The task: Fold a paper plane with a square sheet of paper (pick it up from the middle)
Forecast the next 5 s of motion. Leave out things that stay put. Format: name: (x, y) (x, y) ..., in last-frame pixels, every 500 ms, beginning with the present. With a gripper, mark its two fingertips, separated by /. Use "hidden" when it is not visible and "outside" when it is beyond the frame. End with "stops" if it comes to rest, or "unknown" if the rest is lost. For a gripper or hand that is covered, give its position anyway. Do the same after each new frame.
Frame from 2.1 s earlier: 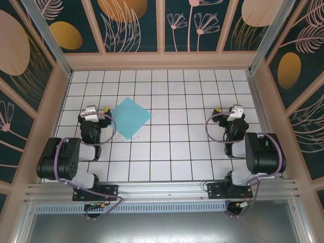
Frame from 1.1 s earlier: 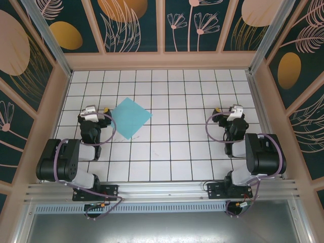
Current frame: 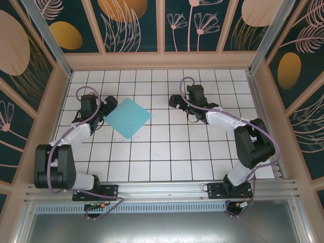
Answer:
light blue square paper sheet: (128, 118) (128, 118) (141, 121) (153, 127) (153, 127) (165, 129) (179, 130) stops
robot's left gripper: (102, 111)/(114, 101) (118, 118)/(128, 109) (127, 120)/(139, 111) (141, 124)/(154, 117) (122, 116)/(134, 106) (117, 117)/(129, 107) (117, 120)/(130, 110) (118, 121)/(130, 111) (118, 122)/(131, 112) stops
robot's right gripper: (173, 100)/(187, 105) (171, 102)/(186, 107) (178, 100)/(191, 107) (171, 106)/(182, 111) (152, 119)/(162, 121) (170, 126)/(181, 128) (171, 121)/(187, 120) (171, 129)/(187, 127) (173, 129)/(187, 127) (173, 128)/(188, 126) (171, 130)/(186, 128)

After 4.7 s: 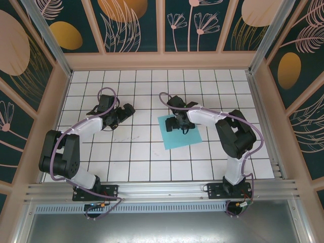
light blue square paper sheet: (179, 130) (179, 129) (171, 122) (160, 117) (159, 119) (160, 122) (163, 126) (164, 130) (163, 132) stops
robot's left gripper: (119, 121)/(132, 112) (121, 124)/(133, 114) (127, 125)/(136, 116) (136, 122)/(141, 114) (148, 124)/(151, 119) (152, 120)/(153, 118) (157, 118)/(157, 118) (158, 126)/(159, 125) (155, 130)/(155, 129) (154, 130)/(155, 128) (146, 125)/(152, 120)
robot's right gripper: (171, 128)/(187, 126) (174, 129)/(185, 128) (169, 122)/(172, 123) (162, 114)/(164, 115) (161, 117)/(163, 119) (161, 117)/(163, 120) (167, 118)/(175, 124) (171, 121)/(179, 124) (165, 126)/(172, 129) (167, 128)/(172, 129) (168, 129)/(173, 130)

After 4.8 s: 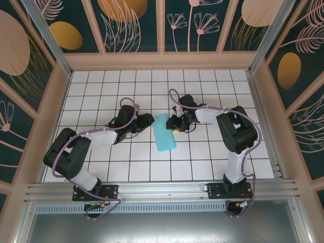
robot's left gripper: (149, 123)/(154, 120) (144, 126)/(151, 120) (142, 123)/(152, 116) (143, 121)/(154, 113) (148, 122)/(158, 115) (155, 123)/(161, 118) (159, 125)/(162, 121) (159, 125)/(163, 122) (160, 127)/(162, 126) (159, 130)/(159, 130) (159, 130)/(159, 130)
robot's right gripper: (168, 128)/(172, 130) (169, 129)/(173, 130) (169, 129)/(173, 130) (169, 129)/(173, 130) (169, 130)/(173, 130) (169, 130)/(173, 130) (169, 130)/(173, 131) (169, 130)/(173, 131) (169, 130)/(173, 131) (169, 130)/(173, 130) (173, 117)/(179, 118)

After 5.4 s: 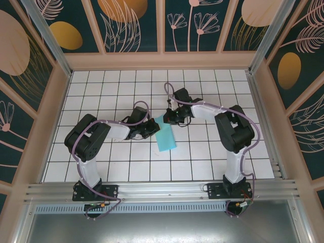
robot's right gripper: (164, 122)/(164, 122) (168, 125)/(168, 125) (173, 120)/(173, 120) (167, 121)/(167, 121) (167, 114)/(167, 114) (166, 116)/(166, 116) (169, 109)/(169, 109) (165, 125)/(165, 125) (169, 132)/(169, 132) (168, 131)/(168, 131) (169, 138)/(169, 138)

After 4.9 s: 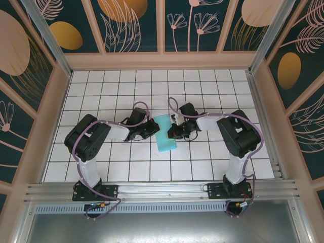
robot's left gripper: (158, 131)/(159, 131) (158, 131)/(159, 131) (158, 131)/(159, 131) (159, 131)/(159, 131) (160, 124)/(161, 124) (168, 118)/(169, 118) (173, 122)/(173, 122) (172, 125)/(172, 125) stops
robot's right gripper: (168, 137)/(168, 137) (176, 143)/(176, 143) (168, 139)/(168, 139) (176, 149)/(176, 149) (176, 132)/(176, 132) (173, 130)/(173, 130) (172, 132)/(172, 132) (171, 132)/(171, 132) (171, 132)/(171, 132) (172, 142)/(172, 142) (175, 145)/(175, 145)

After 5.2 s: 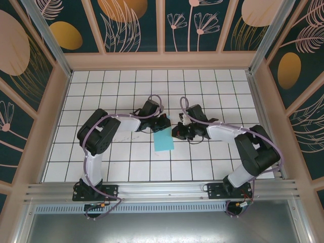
robot's left gripper: (170, 125)/(170, 125) (169, 119)/(170, 118) (171, 122)/(171, 122) (172, 120)/(172, 120) (172, 119)/(172, 119) (171, 117)/(171, 117) (159, 106)/(162, 106) (138, 117)/(148, 113) (138, 132)/(148, 124) (140, 139)/(149, 130) (145, 145)/(152, 138)
robot's right gripper: (172, 135)/(172, 135) (170, 136)/(170, 136) (171, 136)/(171, 136) (172, 138)/(172, 138) (173, 139)/(173, 139) (173, 139)/(173, 139) (173, 139)/(173, 139) (166, 129)/(166, 129) (166, 127)/(168, 128) (162, 124)/(164, 125) (164, 123)/(166, 124)

